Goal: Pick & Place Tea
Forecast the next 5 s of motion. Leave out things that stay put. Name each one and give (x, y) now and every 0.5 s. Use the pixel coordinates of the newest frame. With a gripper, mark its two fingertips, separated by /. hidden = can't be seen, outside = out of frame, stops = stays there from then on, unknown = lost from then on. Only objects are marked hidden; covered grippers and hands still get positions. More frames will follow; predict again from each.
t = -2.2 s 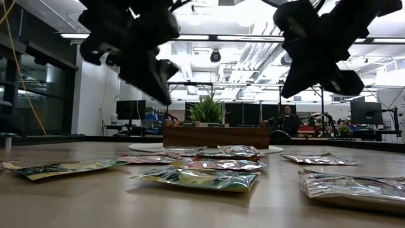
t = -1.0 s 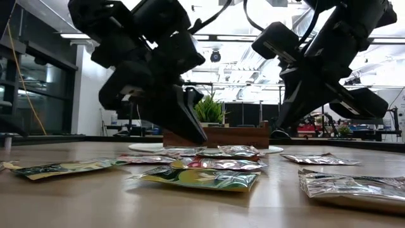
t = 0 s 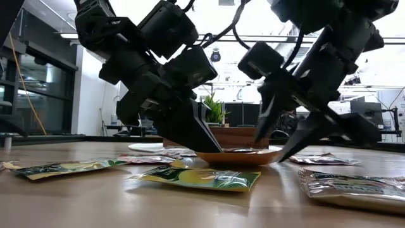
green and yellow tea packet: (227, 153) (227, 153) (228, 153) (230, 153) (233, 94) (250, 63) (228, 72) (222, 103) (219, 110) (216, 119) (215, 132)
red tea packet: (239, 158) (240, 158) (242, 158) (248, 160) (252, 165) stops
robot's left gripper: (204, 184)/(204, 184) (203, 184)/(203, 184) (202, 184)/(202, 185) (181, 131)/(180, 130) (172, 81)/(171, 81) (163, 102)/(162, 101) (173, 90)/(172, 89) (174, 89)/(174, 88) (174, 89)/(174, 88) (174, 89)/(174, 88) (172, 93)/(172, 93)
robot's right gripper: (255, 149)/(278, 165) (252, 158)/(264, 168) (262, 167)/(263, 167) (260, 165)/(260, 165) (247, 85)/(247, 85) (260, 56)/(260, 56) (234, 68)/(234, 68) (228, 97)/(228, 97) (225, 108)/(225, 108) stops

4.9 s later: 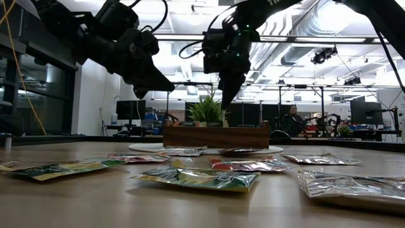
beige tea packet: (183, 151) (183, 151) (182, 149) (181, 148) (180, 149) (179, 149) (178, 150) (179, 150) (183, 149) (192, 149) (194, 148)
robot's left gripper: (173, 90)/(173, 89) (167, 105)/(167, 105) (162, 132)/(162, 132) (158, 156)/(158, 156) (157, 158)/(157, 158) (157, 159)/(157, 159) (153, 148)/(153, 148) (174, 135)/(174, 135) (167, 160)/(167, 160) (167, 164)/(167, 164) (167, 164)/(167, 164)
robot's right gripper: (224, 107)/(223, 109) (222, 85)/(225, 93) (210, 90)/(218, 100) (213, 100)/(225, 112) (206, 131)/(219, 142) (202, 132)/(214, 143) (200, 139)/(212, 149) (201, 141)/(213, 150) (202, 141)/(214, 151) (200, 139)/(212, 149) (206, 144)/(206, 144)

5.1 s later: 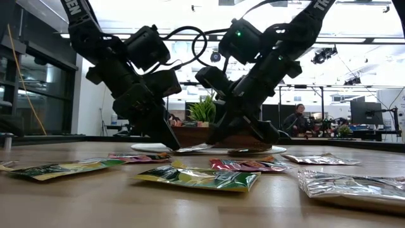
beige tea packet: (194, 148) (189, 148) (194, 132) (237, 72) (243, 83) (249, 93) (252, 108) (253, 116) (253, 117) (253, 117) (253, 123)
robot's left gripper: (167, 164)/(167, 164) (176, 135)/(176, 135) (175, 103)/(175, 103) (177, 99)/(177, 99) (187, 89)/(187, 89) (184, 87)/(184, 87) (181, 86)/(181, 86) stops
robot's right gripper: (206, 144)/(207, 145) (208, 146)/(208, 146) (205, 112)/(205, 112) (245, 60)/(245, 60) (259, 35)/(259, 35) (253, 78)/(253, 78) (252, 96)/(252, 96) (253, 106)/(253, 106) stops

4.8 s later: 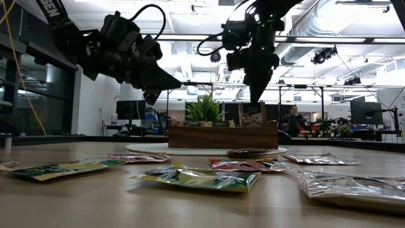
beige tea packet: (253, 117) (254, 132) stops
robot's left gripper: (180, 86)/(180, 86) (180, 85)/(180, 85) (196, 75)/(196, 75) (219, 103)/(219, 103) (241, 124)/(241, 124) (244, 145)/(244, 145) (235, 153)/(235, 153) (234, 154)/(234, 154) stops
robot's right gripper: (253, 106)/(253, 106) (254, 106)/(254, 107) (254, 77)/(254, 79) (282, 91)/(282, 91) (289, 91)/(291, 92) (286, 89)/(287, 91) (278, 84)/(276, 86) (273, 137)/(265, 130) (261, 161)/(256, 151) (253, 158)/(251, 148) (257, 161)/(257, 160)

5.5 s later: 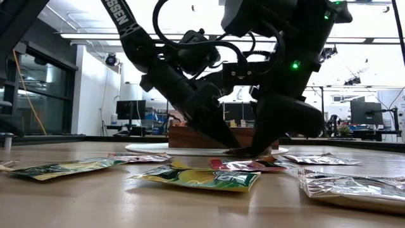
orange-brown tea packet: (248, 152) (257, 130) (265, 109) (255, 85) (225, 72) (217, 63) (212, 51) (206, 51) (210, 55) (216, 54) (220, 52)
robot's left gripper: (236, 153)/(236, 153) (252, 131)/(252, 131) (236, 132)/(236, 132) (209, 99)/(209, 99) (168, 79)/(168, 79) (154, 52)/(154, 52) (154, 60)/(154, 60) (176, 43)/(176, 43) (182, 52)/(178, 48) (192, 51)/(188, 40) (199, 42)/(196, 29)
robot's right gripper: (256, 155)/(256, 155) (261, 153)/(261, 153) (272, 99)/(272, 99) (256, 71)/(256, 71) (221, 54)/(221, 54) (220, 55)/(220, 55) (217, 46)/(217, 46) (213, 38)/(213, 38) (219, 49)/(219, 49) (236, 45)/(236, 45) (227, 46)/(227, 46)

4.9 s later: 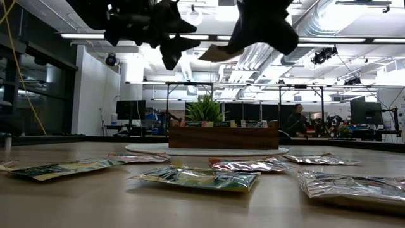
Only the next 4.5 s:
orange-brown tea packet: (221, 53) (214, 48) (206, 43) (199, 42) (197, 41) (195, 40) (198, 36) (195, 37) hidden hidden
robot's left gripper: (199, 43)/(196, 30) (197, 47)/(194, 34) (195, 44)/(191, 30) (197, 52)/(194, 38) (198, 47)/(195, 35) (198, 37)/(198, 37) (199, 36)/(199, 36) (199, 37)/(199, 37) (210, 12)/(210, 12) outside
robot's right gripper: (229, 51)/(229, 51) (228, 40)/(228, 40) (222, 37)/(222, 37) (217, 34)/(217, 34) (215, 35)/(215, 35) (214, 35)/(214, 35) (218, 25)/(218, 25) (213, 31)/(212, 21) outside outside

